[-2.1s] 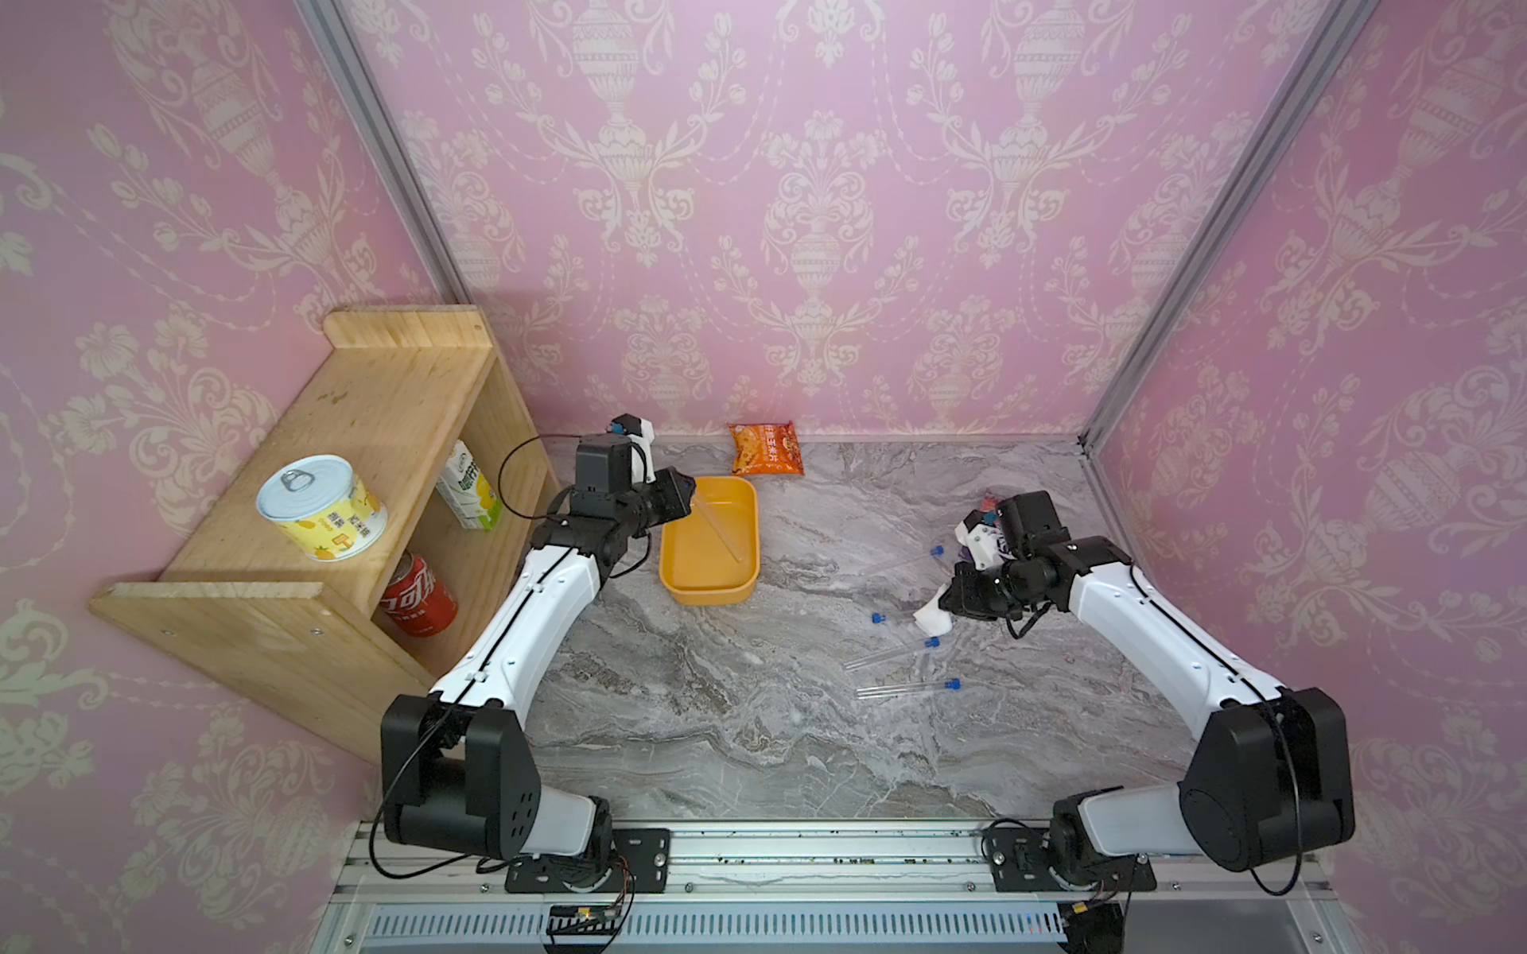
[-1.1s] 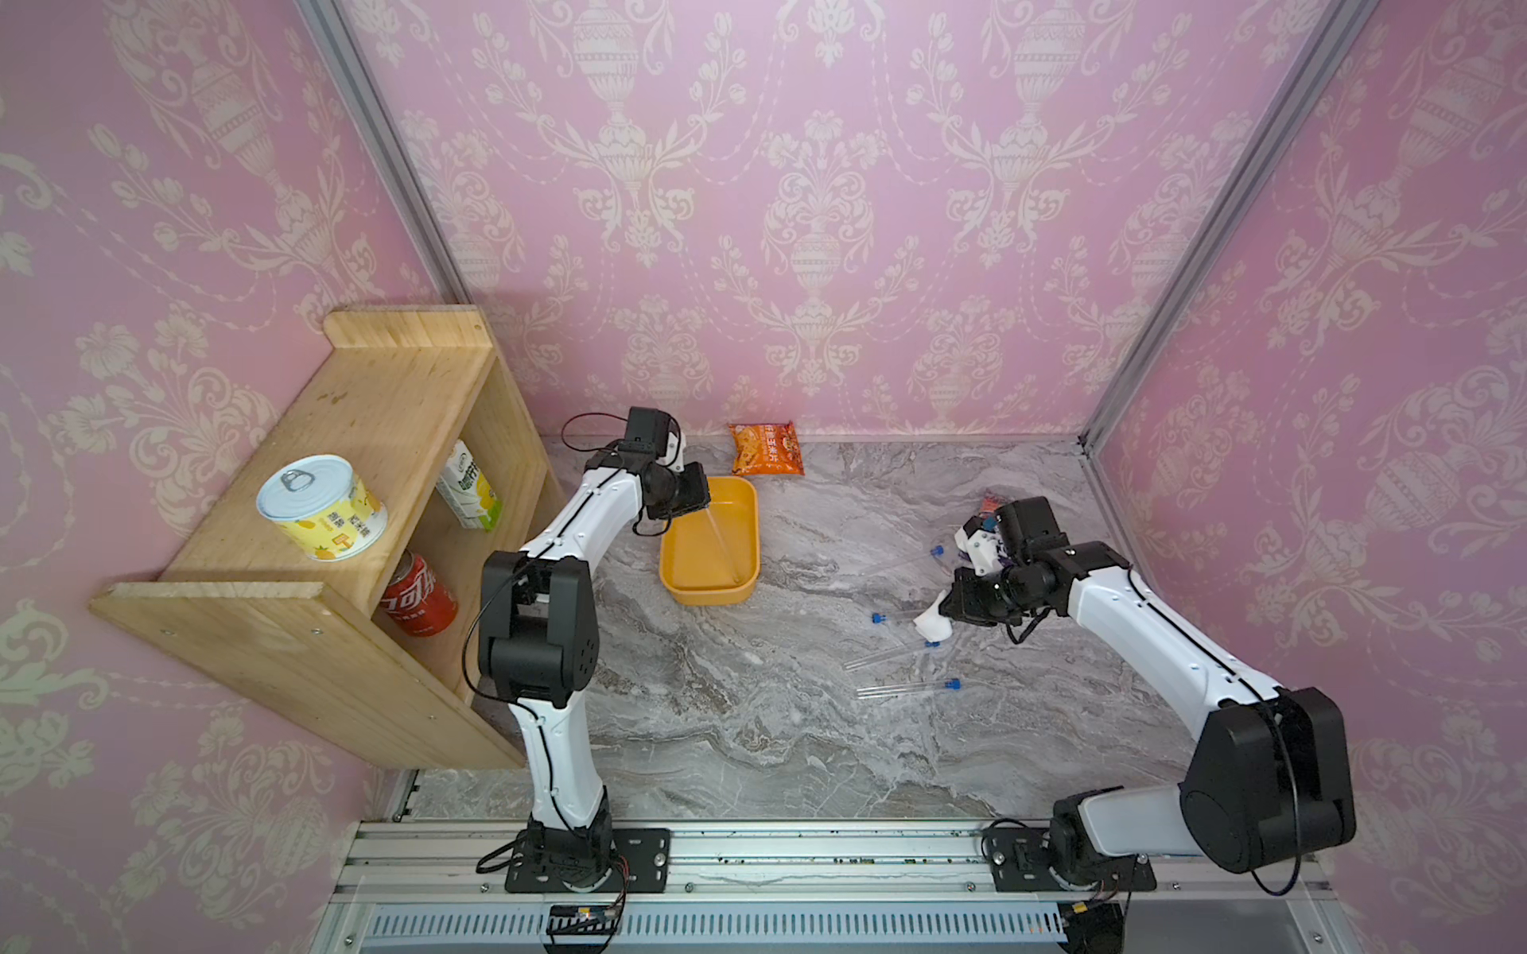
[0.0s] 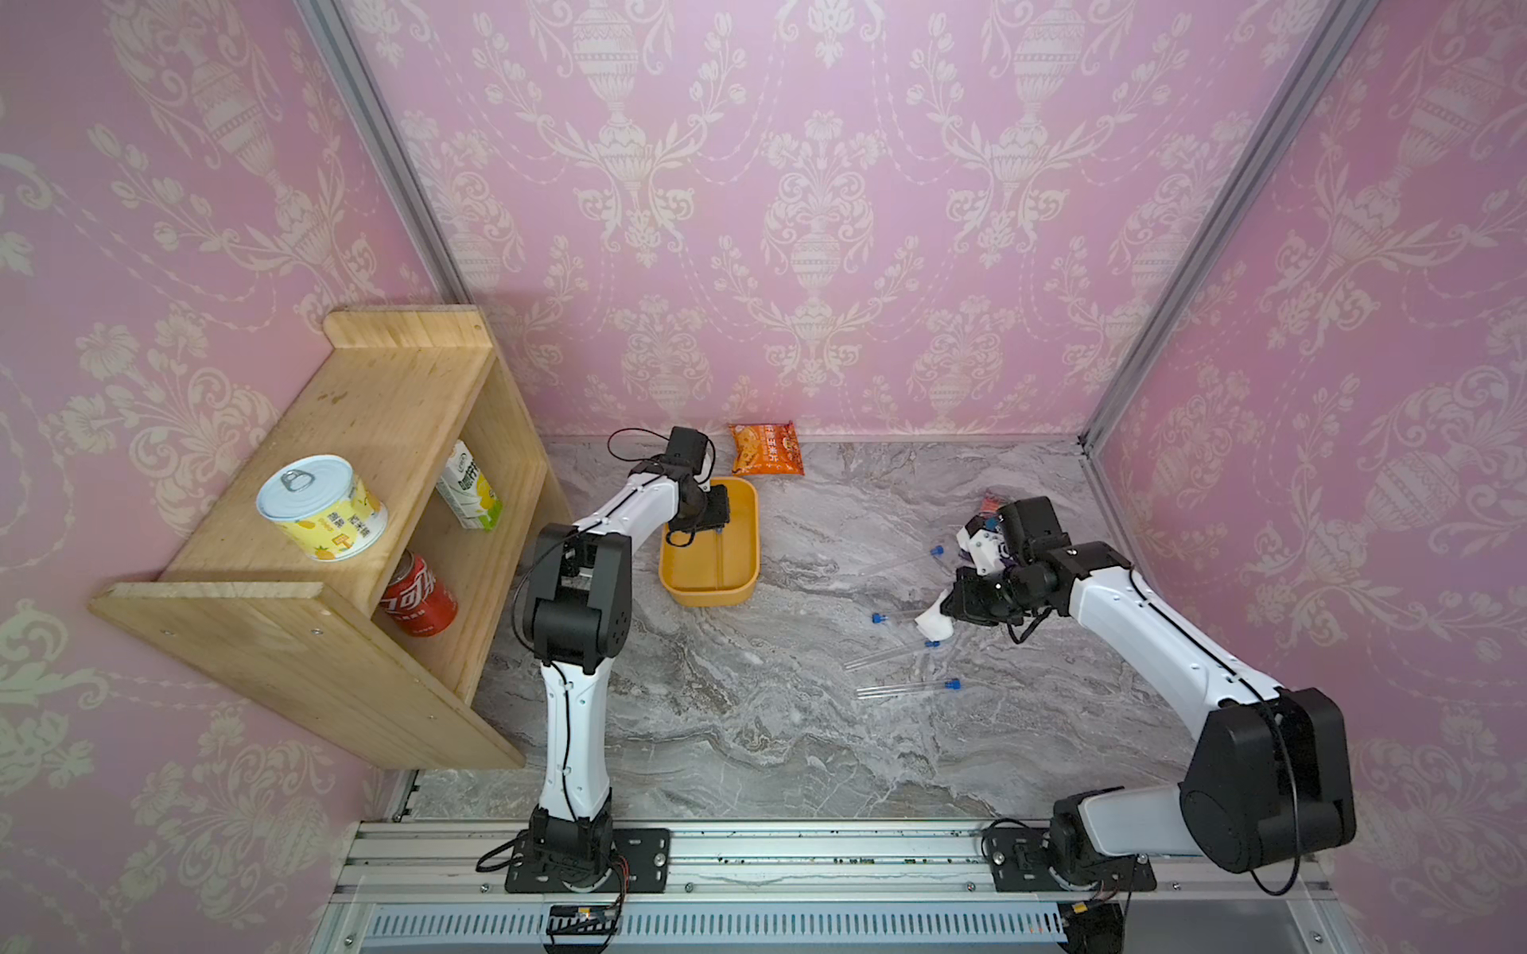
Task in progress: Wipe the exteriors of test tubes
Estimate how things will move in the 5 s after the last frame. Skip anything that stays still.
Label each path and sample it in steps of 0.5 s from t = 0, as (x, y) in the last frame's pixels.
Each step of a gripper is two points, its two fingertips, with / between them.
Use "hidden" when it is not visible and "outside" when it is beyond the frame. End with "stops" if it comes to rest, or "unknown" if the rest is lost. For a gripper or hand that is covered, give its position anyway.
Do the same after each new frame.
white wipe: (935, 622) (938, 622) (952, 630) (984, 638) stops
robot's left gripper: (709, 521)/(723, 519) (694, 521)/(747, 520) (759, 528)/(815, 538) (831, 569)/(881, 594) (861, 600)/(891, 625) (868, 597)/(888, 625) (875, 602)/(888, 628) (875, 605)/(885, 625) stops
robot's right gripper: (942, 608)/(944, 609) (946, 609)/(947, 609) (962, 618)/(964, 618) (997, 629)/(999, 629) stops

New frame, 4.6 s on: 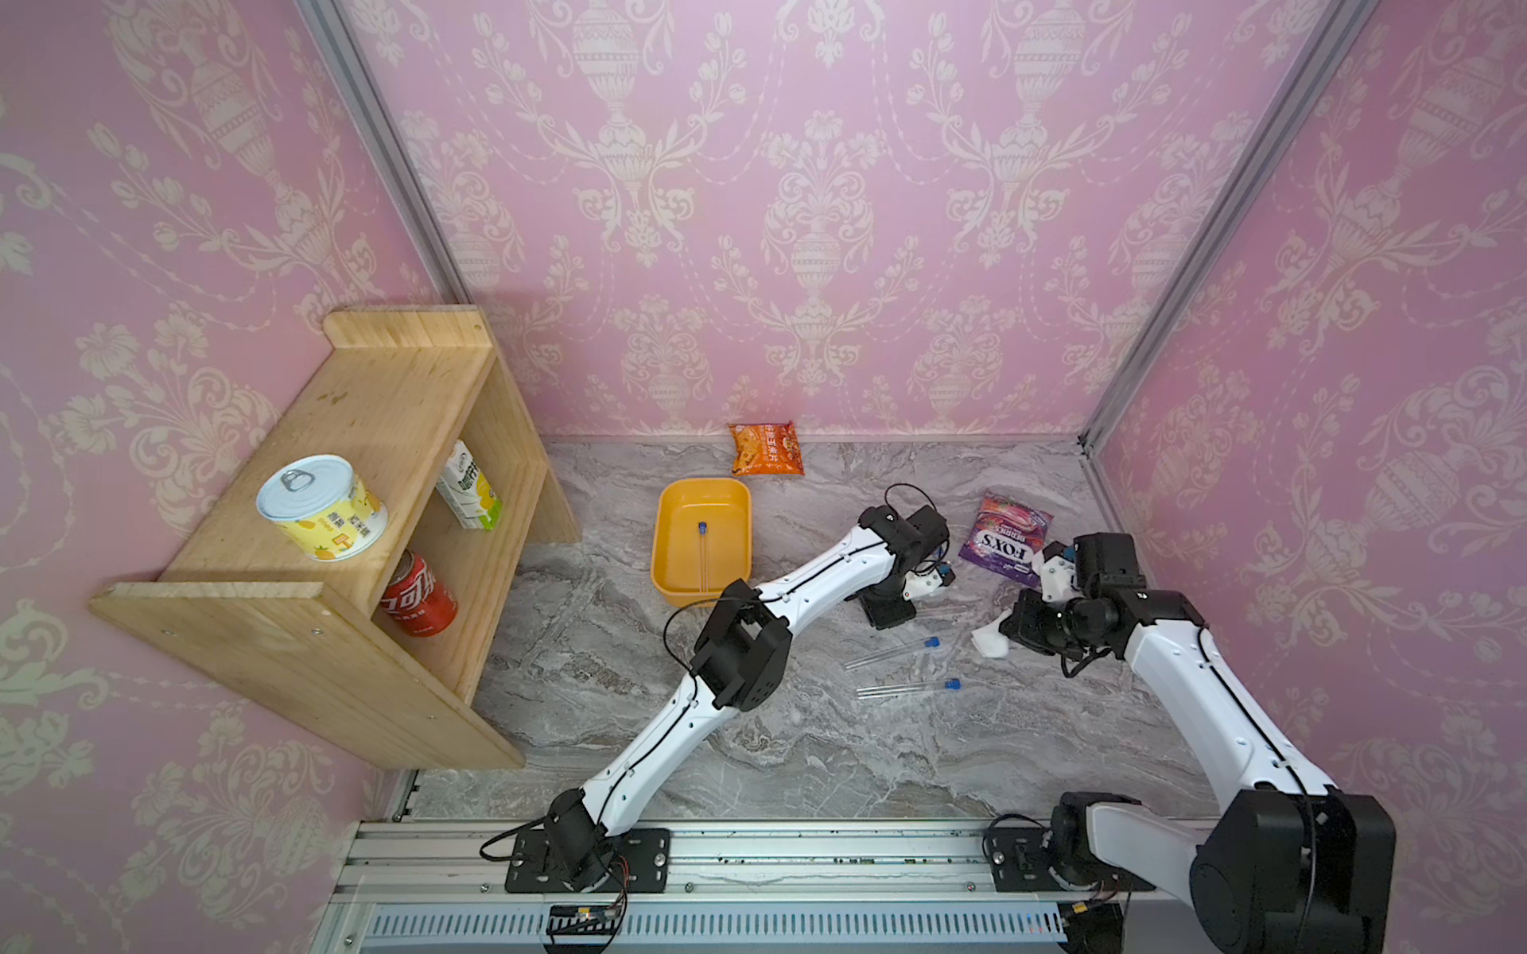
white wipe: (990, 639) (990, 639) (990, 639) (985, 637) (950, 615) (911, 596) (898, 600) (900, 603) (909, 592) (899, 600) (892, 610)
blue-capped test tube: (904, 603) (904, 603) (904, 604) (900, 608) (880, 609) stops
robot's left gripper: (875, 612)/(881, 625) (877, 615)/(880, 623) (876, 617)/(880, 624) (871, 619)/(875, 627) (854, 620)/(860, 628) (848, 629)/(854, 636) (848, 635)/(854, 641) stops
robot's right gripper: (1001, 627)/(1003, 628) (1002, 627)/(1003, 628) (1002, 627)/(1003, 628) (1000, 626)/(1002, 627) (947, 595)/(949, 595) (922, 581)/(924, 581) (892, 590)/(893, 590) (906, 589)/(908, 589) (924, 572)/(926, 572) (904, 589)/(905, 588) (897, 601)/(899, 600)

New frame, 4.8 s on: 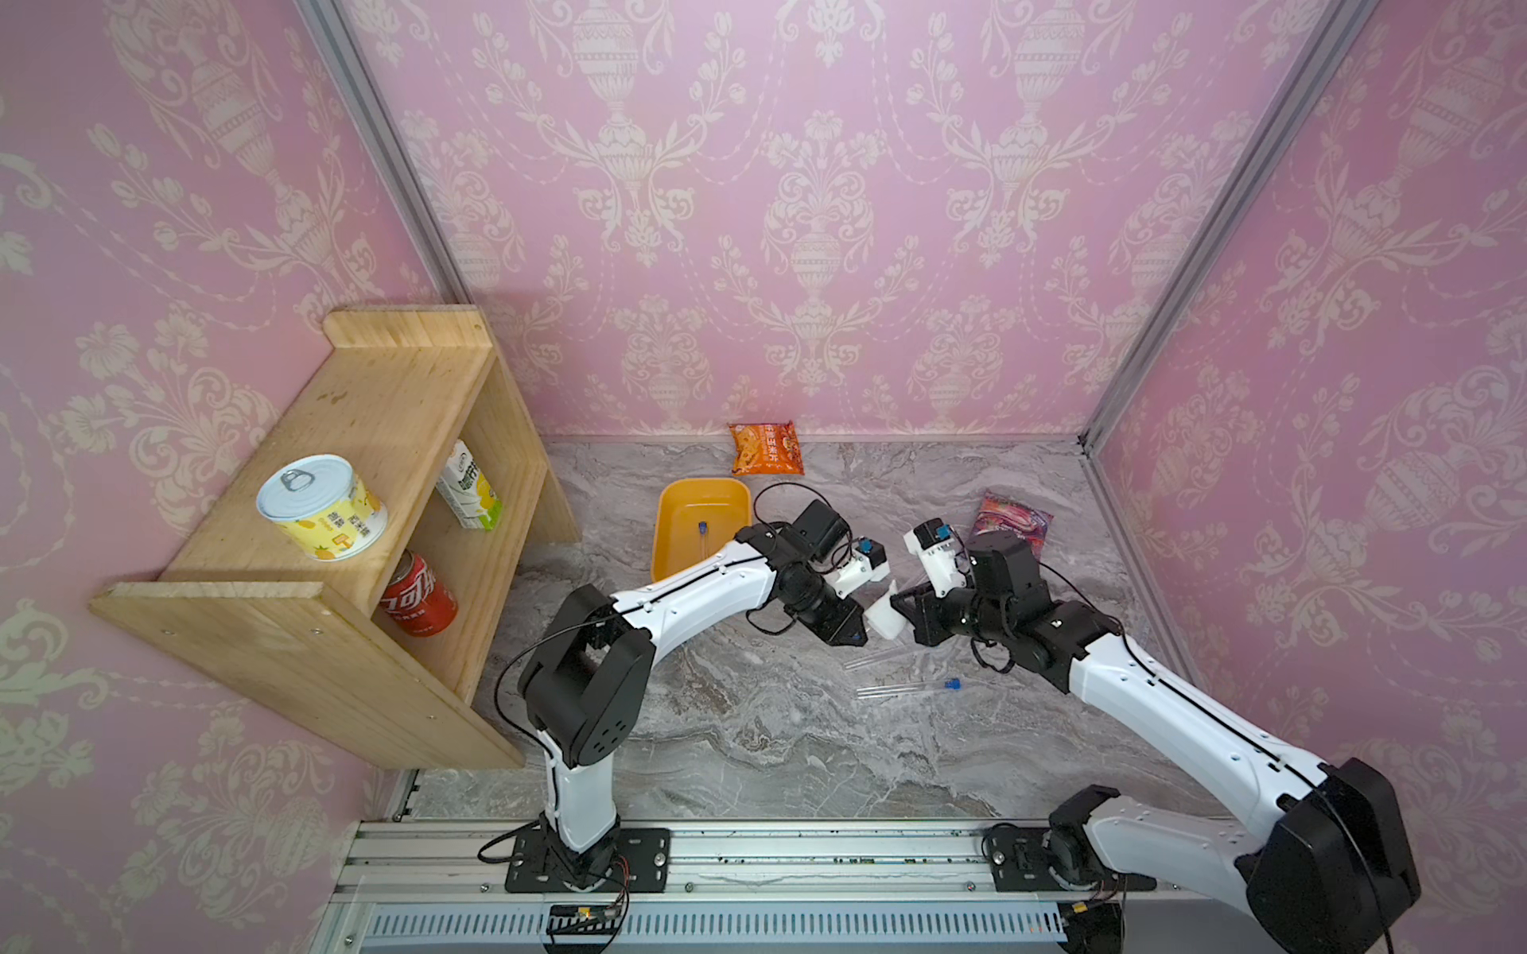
white wipe: (885, 615) (902, 602) (914, 584) (912, 577) (896, 594) (880, 618) (888, 621) (899, 608) (902, 595) (925, 568) (923, 575)
robot's right gripper: (892, 601)/(894, 600) (907, 592)/(909, 591) (925, 563)/(927, 562) (921, 559)/(923, 559) (910, 573)/(912, 573) (881, 609)/(883, 609) (888, 616)/(890, 615) (916, 580)/(918, 580) (883, 597)/(885, 596) (945, 542)/(947, 543) (936, 565)/(936, 566)

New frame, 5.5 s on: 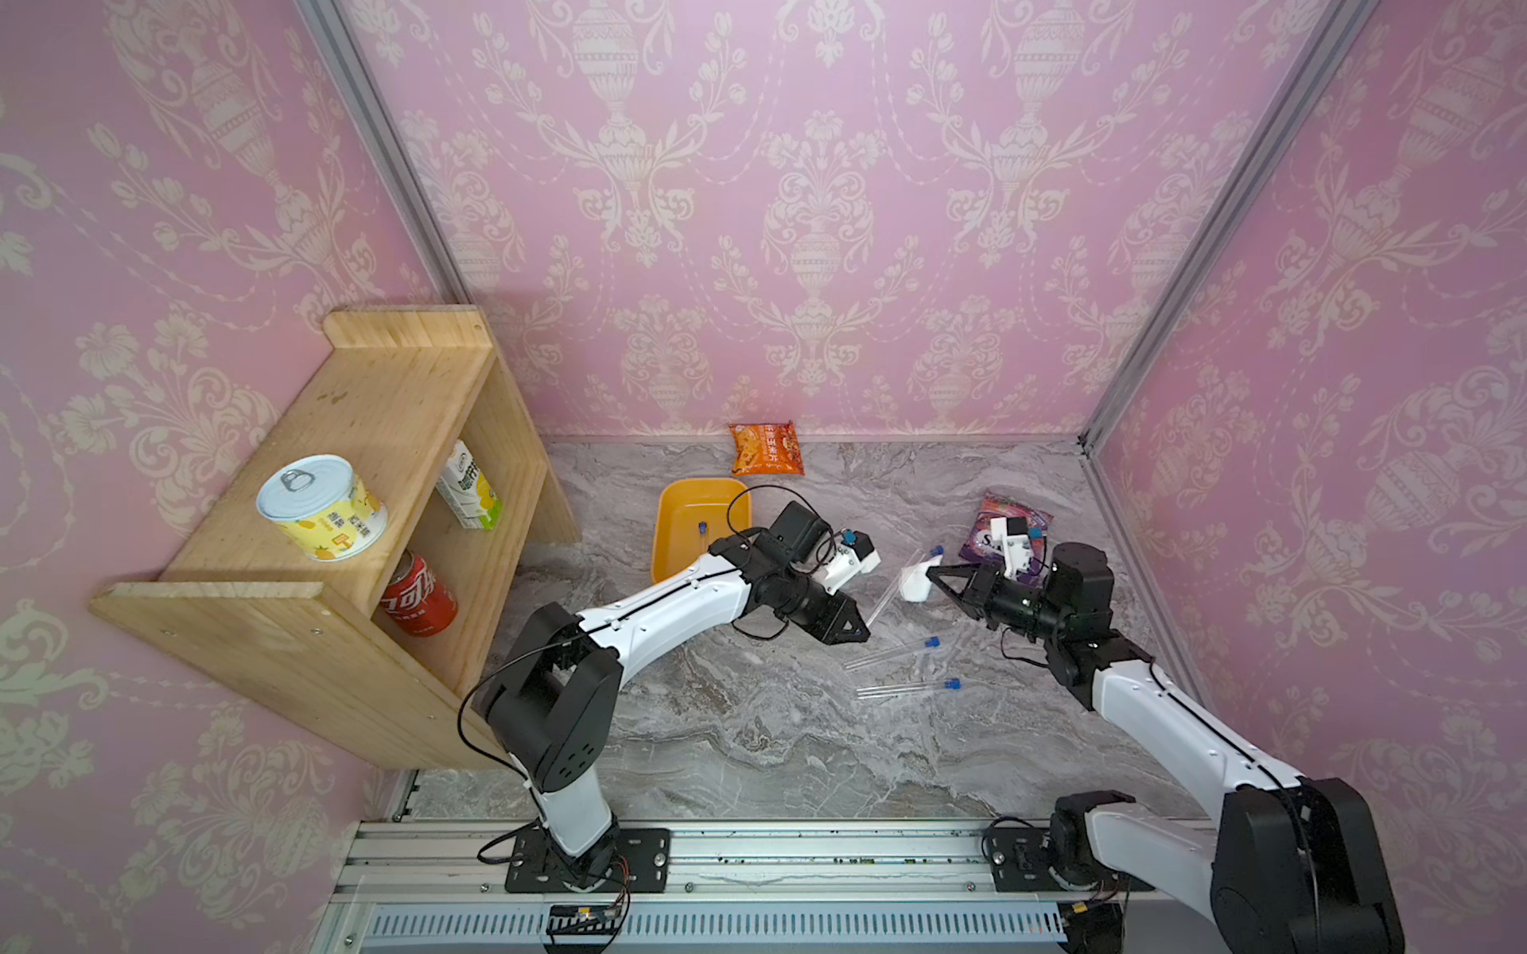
white wipe: (916, 582) (923, 563) (892, 603) (911, 594) (926, 568) (921, 570) (917, 572) (912, 569) (907, 565) (900, 570) (876, 603)
robot's right gripper: (928, 571)/(929, 572) (931, 552)/(932, 552) (903, 591)/(904, 592) (925, 584)/(925, 585) (936, 558)/(937, 559) (914, 592)/(915, 593) (934, 553)/(934, 554) (901, 597)/(902, 598) (936, 540)/(937, 541) (908, 557)/(909, 557) (887, 590)/(889, 591)

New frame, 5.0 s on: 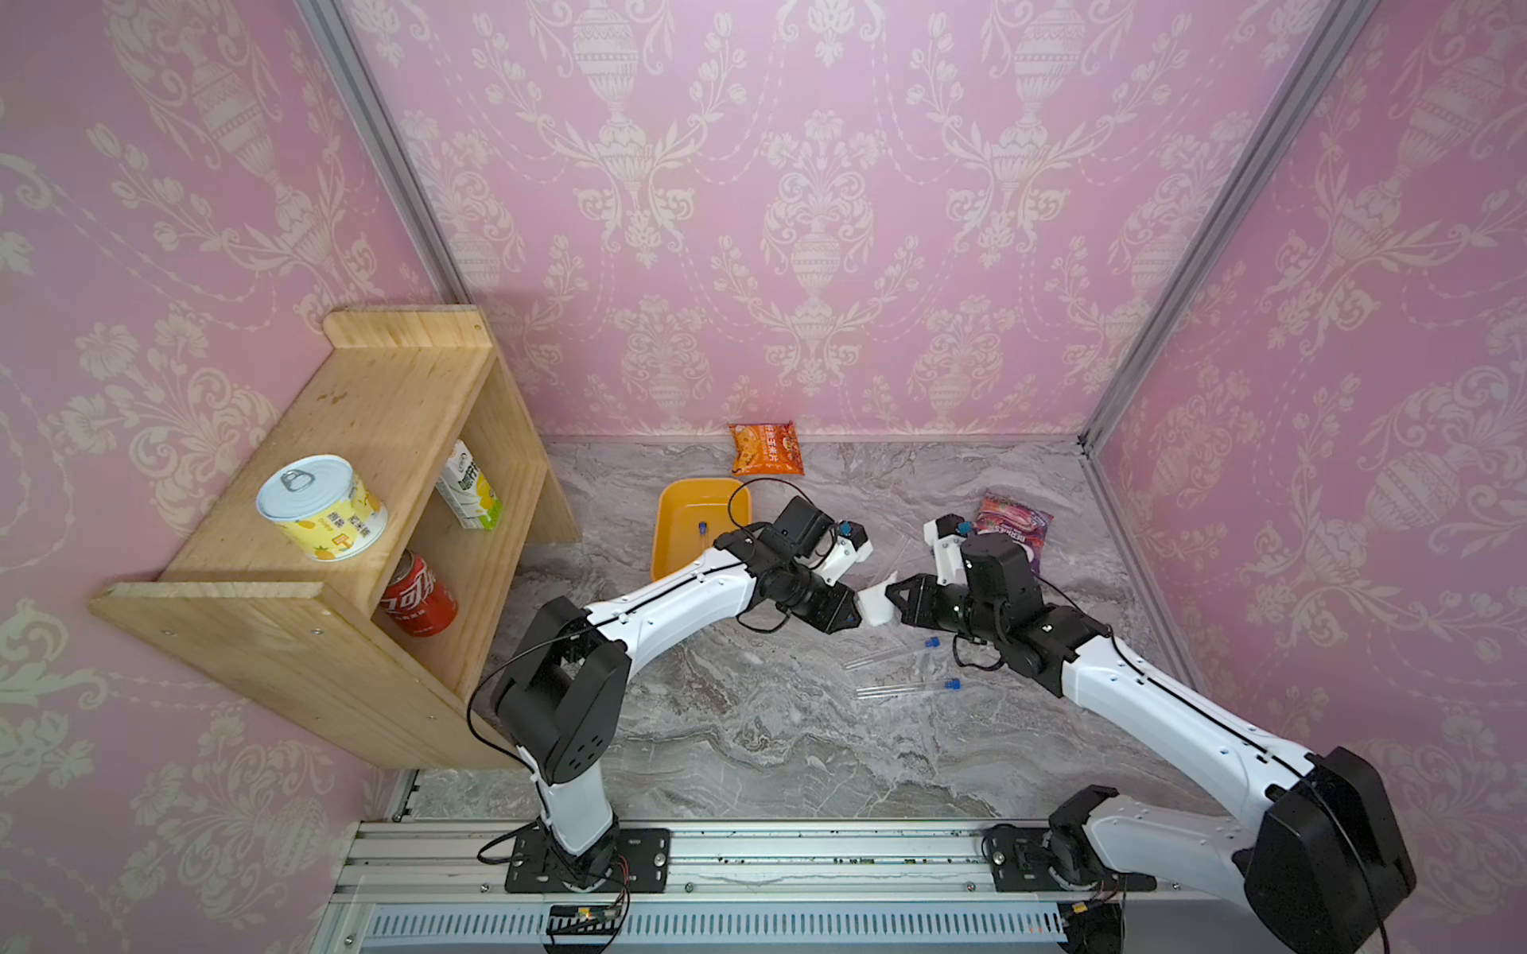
white wipe: (876, 603) (911, 553) (935, 537) (922, 540) (902, 560) (888, 588) (883, 609) (917, 590) (944, 583) (934, 602) (931, 618)
blue-capped test tube: (871, 596) (871, 596) (878, 591) (881, 588) (883, 587) (882, 587) (880, 587) (845, 570) (780, 549) (735, 543) (730, 546)
robot's left gripper: (851, 620)/(858, 623) (851, 620)/(858, 624) (859, 619)/(866, 623) (865, 617)/(872, 620) (865, 617)/(872, 620) (865, 616)/(872, 620) (865, 617)/(872, 620) (839, 606)/(847, 608) (771, 579)/(779, 580) (715, 568)/(723, 567) (718, 576)/(725, 575)
robot's right gripper: (887, 590)/(889, 591) (923, 542)/(924, 542) (946, 528)/(947, 529) (934, 527)/(935, 528) (912, 548)/(913, 549) (896, 577)/(897, 578) (886, 602)/(887, 603) (936, 555)/(938, 556) (952, 573)/(954, 573) (939, 592)/(941, 593) (940, 606)/(942, 606)

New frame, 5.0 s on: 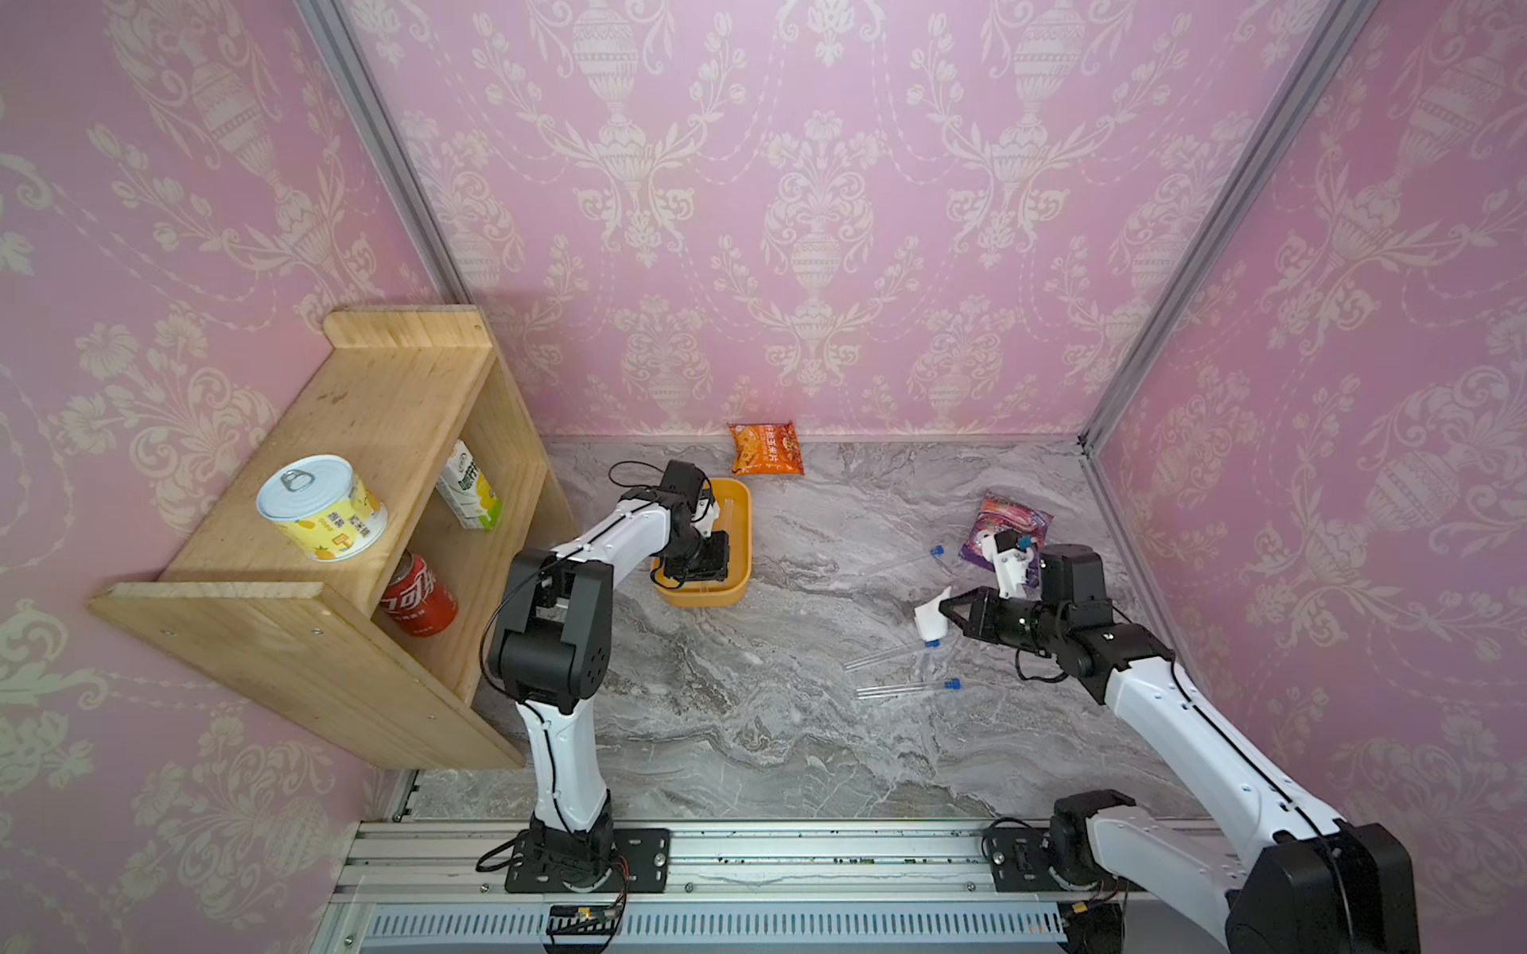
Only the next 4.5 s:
white wipe: (931, 618) (931, 625) (931, 630) (932, 630) (935, 631) (947, 640) (977, 653) (1014, 668) (1026, 659) (1028, 654)
robot's left gripper: (718, 576)/(725, 575) (713, 572)/(722, 570) (720, 575)/(728, 574) (720, 576)/(734, 574) (713, 574)/(741, 571) (711, 540)/(770, 547) (809, 562)/(865, 586) (890, 594)/(935, 633) (919, 612)/(949, 652) (918, 622)/(943, 656)
robot's right gripper: (940, 606)/(942, 606) (941, 612)/(942, 612) (940, 617)/(941, 617) (943, 617)/(944, 618) (943, 619)/(944, 619) (951, 627)/(952, 627) (995, 636)/(997, 637) (1023, 651)/(1025, 652) (1041, 642)/(1043, 643) (1040, 641)/(1042, 642)

